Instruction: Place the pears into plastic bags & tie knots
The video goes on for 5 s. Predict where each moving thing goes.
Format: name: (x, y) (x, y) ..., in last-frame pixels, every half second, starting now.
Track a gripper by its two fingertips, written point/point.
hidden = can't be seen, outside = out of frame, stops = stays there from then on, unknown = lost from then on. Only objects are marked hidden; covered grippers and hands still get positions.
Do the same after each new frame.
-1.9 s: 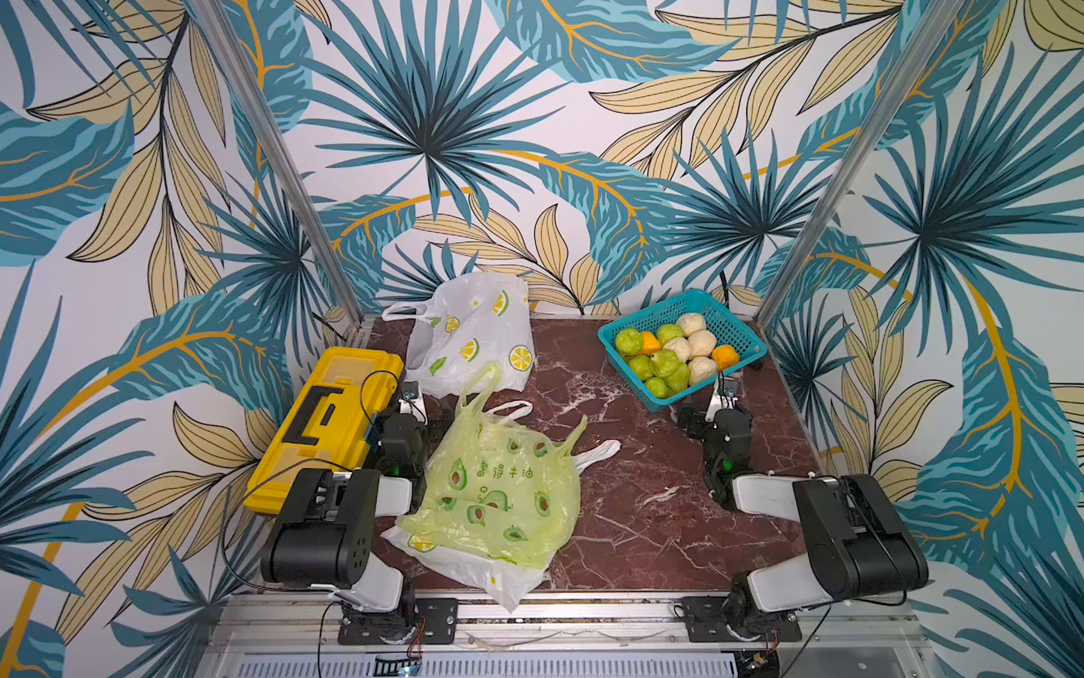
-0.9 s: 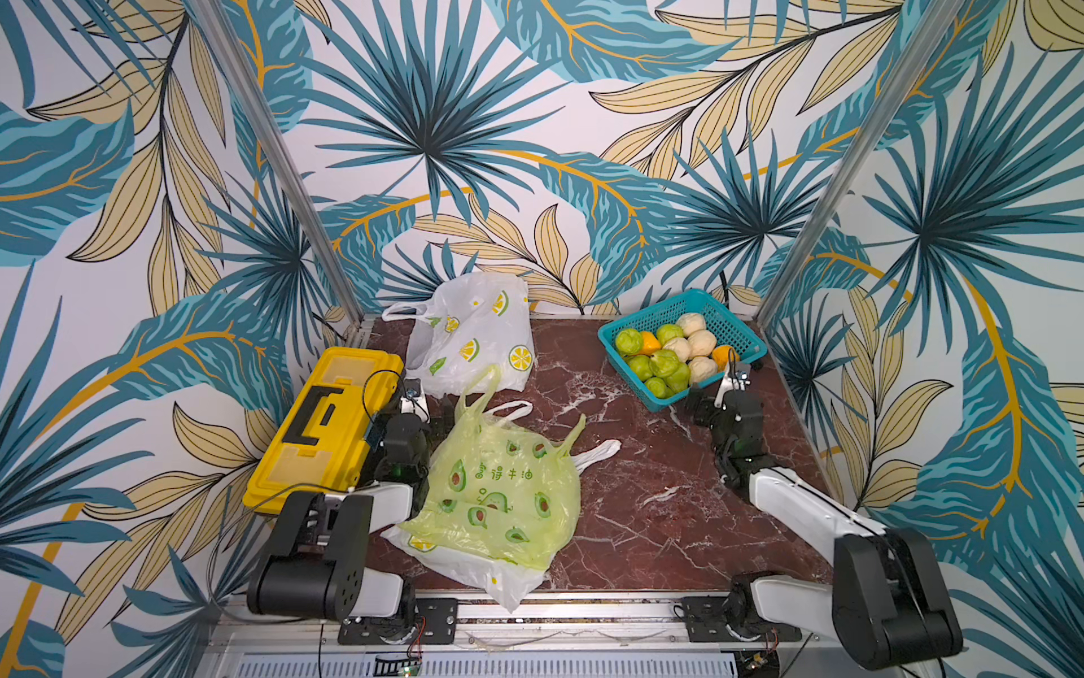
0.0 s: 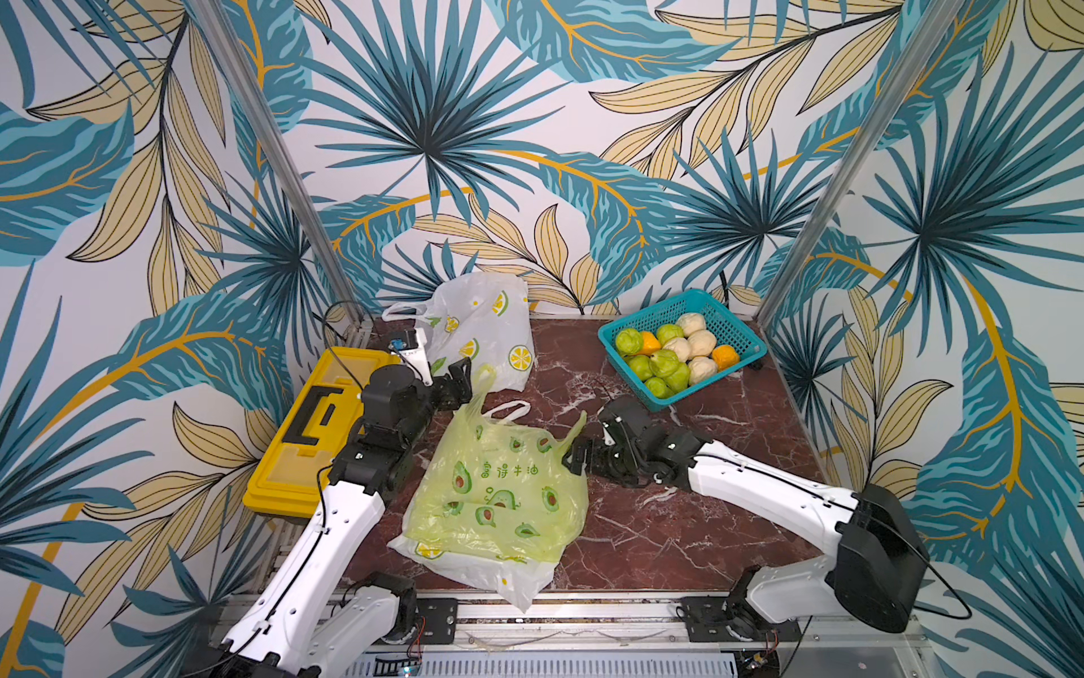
green avocado-print plastic bag: (500, 485) (512, 449) (610, 363) (650, 349) (639, 363) (612, 375) (584, 386) (574, 357) (563, 327) (545, 322) (546, 377)
white lemon-print plastic bag: (484, 514) (481, 511) (481, 510) (450, 493) stops
robot's left gripper: (431, 365)/(468, 361) (461, 393)/(497, 394) (554, 456)/(584, 466) (540, 479)/(568, 479) (535, 396)/(567, 398) (523, 354)/(558, 353) (494, 341)/(535, 336) (517, 309)/(530, 308) (537, 278)/(538, 278) (524, 273)/(524, 273) (515, 313)/(516, 314)
robot's right gripper: (565, 461)/(603, 471) (548, 440)/(549, 440) (651, 356)/(652, 356) (686, 350)/(687, 351) (665, 370)/(667, 370) (642, 395)/(642, 395) (633, 397)/(633, 397) (620, 404)/(624, 403) (663, 366)/(689, 375) (684, 346)/(716, 363) (649, 354)/(686, 368)

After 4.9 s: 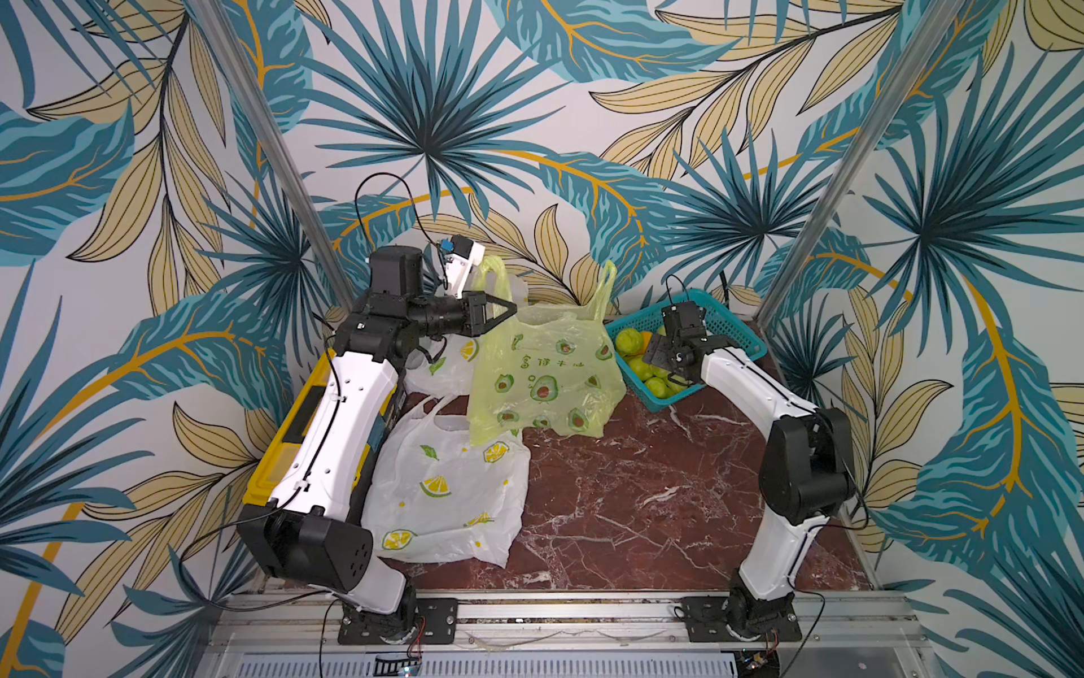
green avocado-print plastic bag: (544, 370) (557, 405) (555, 406) (552, 407) (557, 415) (565, 433) (572, 451) (560, 424) (556, 427) stops
green pear: (664, 363) hidden hidden (662, 358) (619, 328) (607, 355) (594, 383) hidden (556, 451) stops
robot's left gripper: (516, 308)/(517, 308) (516, 331)/(517, 331) (516, 350)/(517, 350) (521, 355)/(522, 355) (541, 353)/(541, 353) (555, 350)/(556, 351) (565, 345)/(566, 345) (581, 343)/(581, 343) (569, 347)/(570, 348) (548, 339)/(548, 339) (529, 353)/(530, 353)
robot's right gripper: (655, 353)/(692, 366) (638, 358)/(674, 373) (644, 347)/(667, 371) (651, 340)/(663, 353) (590, 311)/(606, 320) (545, 394)/(562, 401) (583, 371)/(601, 377) (566, 393)/(583, 400) (555, 383)/(578, 390) (569, 362)/(600, 371) (663, 337)/(694, 352)

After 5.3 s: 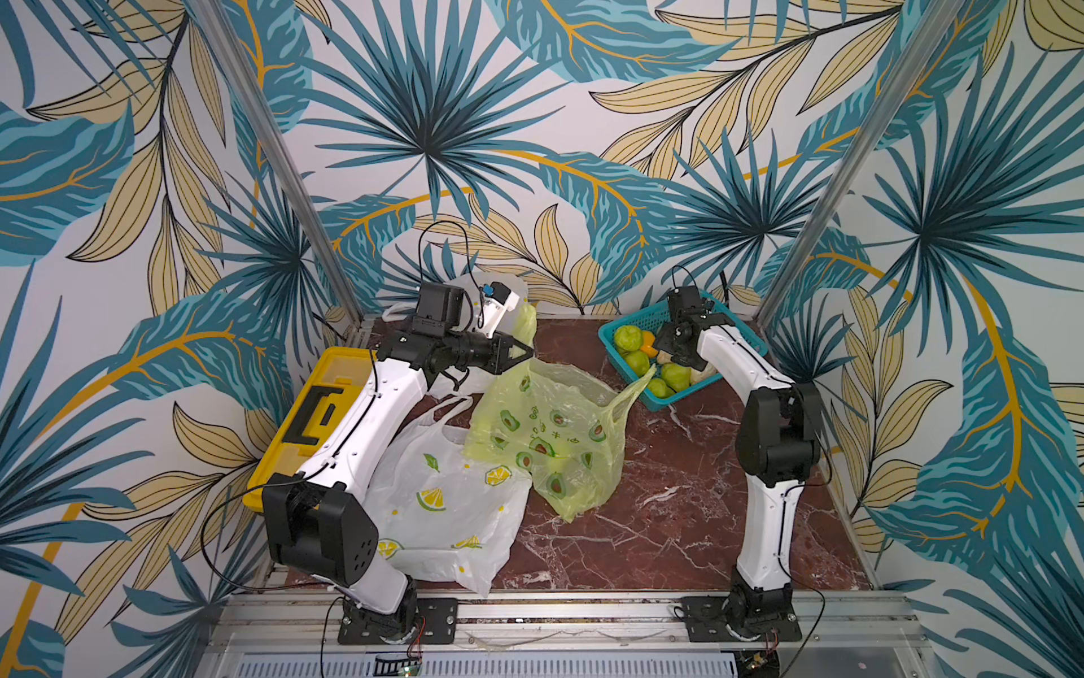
cream pear: (671, 351) (671, 347) (632, 345) (572, 353) hidden (556, 431) stops
green pear: (628, 339) (628, 339) (628, 339) hidden (628, 339) (628, 339) (627, 341) (627, 344) (627, 347) (611, 347) (584, 347)
robot's right gripper: (666, 344)/(695, 358) (674, 342)/(688, 351) (672, 313)/(684, 322) (540, 373)/(553, 377) (542, 398)/(568, 402) (643, 319)/(670, 334) (620, 320)/(643, 335) (625, 329)/(649, 344) (613, 342)/(634, 354) (626, 334)/(642, 342) (558, 370)/(575, 373)

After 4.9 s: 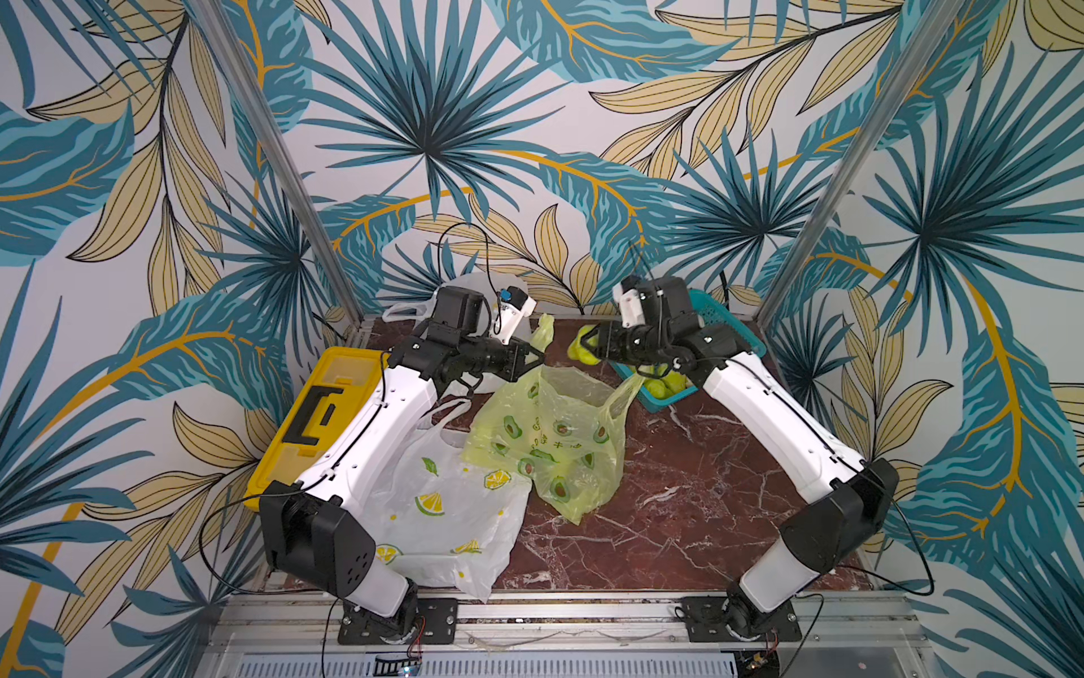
green avocado-print plastic bag: (552, 436) (552, 439) (556, 439) (556, 441) (556, 441) (556, 442) (556, 442) (556, 442) (554, 441) (597, 431) (610, 445)
green pear: (671, 376) (671, 375) (671, 375) (671, 375) (672, 375) (606, 383) hidden hidden hidden hidden hidden
robot's left gripper: (545, 358)/(546, 359) (548, 361)/(549, 361) (547, 362)/(548, 363) (550, 366)/(550, 366) (550, 367)/(551, 367) (554, 365)/(554, 365) (560, 365)/(560, 365) (563, 367)/(564, 367) (554, 365)/(555, 365) (588, 365)/(589, 366) (603, 380)/(604, 381)
robot's right gripper: (584, 341)/(602, 345) (541, 413)/(564, 419) (636, 343)/(663, 355) (660, 357)/(689, 366) (665, 367)/(682, 370) (634, 334)/(653, 340) (557, 404)/(580, 415) (632, 378)/(664, 392) (621, 378)/(625, 379) (652, 333)/(653, 333) (658, 368)/(681, 372)

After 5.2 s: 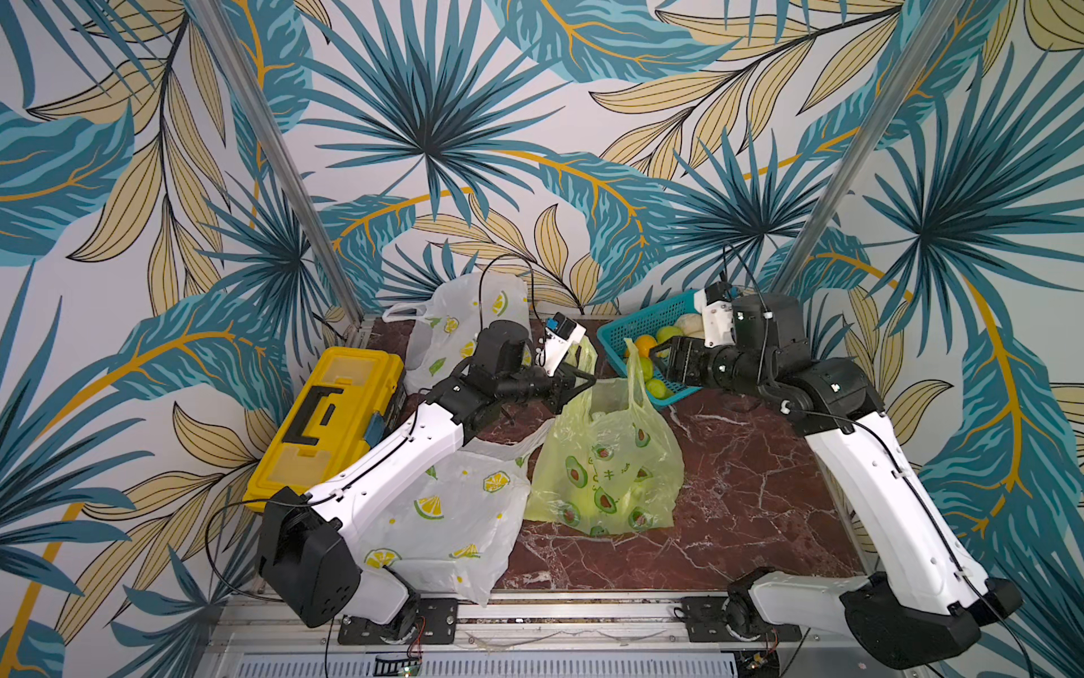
robot's left gripper: (595, 380)/(596, 381) (594, 392)/(595, 393) (590, 396)/(591, 397) (587, 398)/(587, 399) (534, 387)/(564, 405) (555, 364)/(583, 391) (579, 379)/(585, 389) (582, 383)/(582, 384) (567, 381)/(568, 382) stops
robot's right gripper: (650, 353)/(679, 357) (577, 353)/(593, 360) (577, 355)/(594, 360) (566, 367)/(571, 369) (569, 343)/(570, 344) (556, 353)/(558, 354) (551, 351)/(552, 352) (551, 352)/(553, 354) (646, 367)/(678, 380) (631, 366)/(667, 377) (633, 375)/(644, 377)

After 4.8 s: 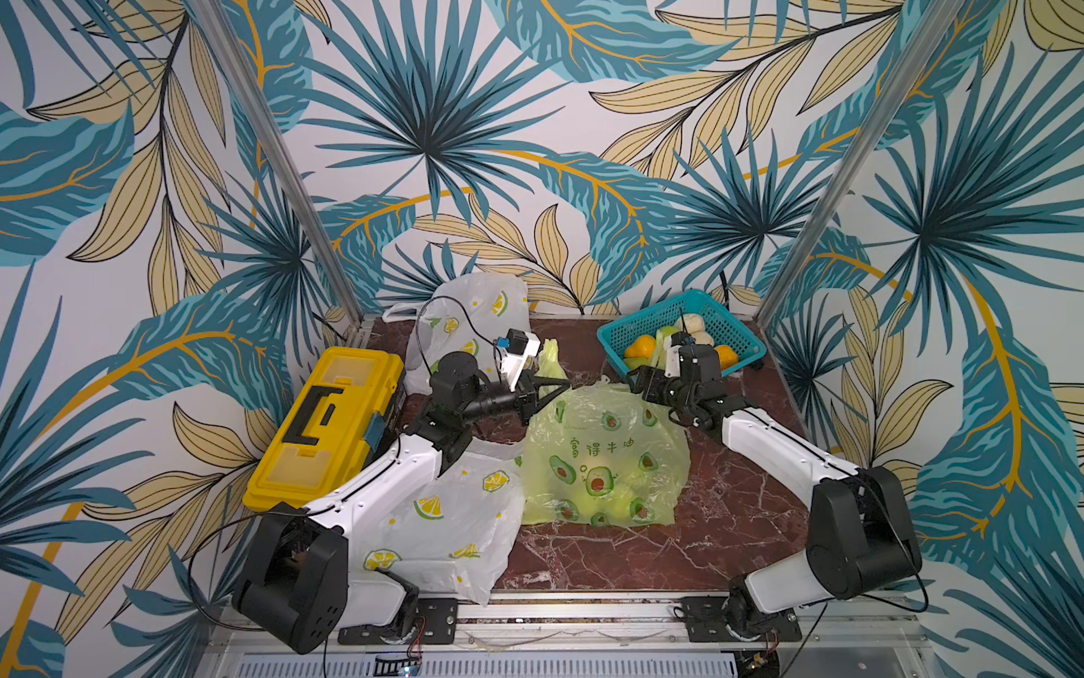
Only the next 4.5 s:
robot's left gripper: (568, 382)/(568, 383) (556, 376)/(556, 377) (591, 404)/(591, 405) (595, 413)/(597, 416) (594, 402)/(597, 407) (594, 399)/(595, 400) (592, 398)/(593, 398) (588, 404)/(592, 408) (594, 391)/(597, 396) (596, 394)/(596, 395)
robot's right gripper: (628, 376)/(655, 383) (644, 371)/(646, 371) (611, 408)/(614, 406) (604, 418)/(605, 416) (598, 424)/(600, 421) (592, 431)/(600, 421) (603, 427)/(618, 413) (601, 418)/(603, 415) (597, 418)/(599, 415) (606, 386)/(626, 380)

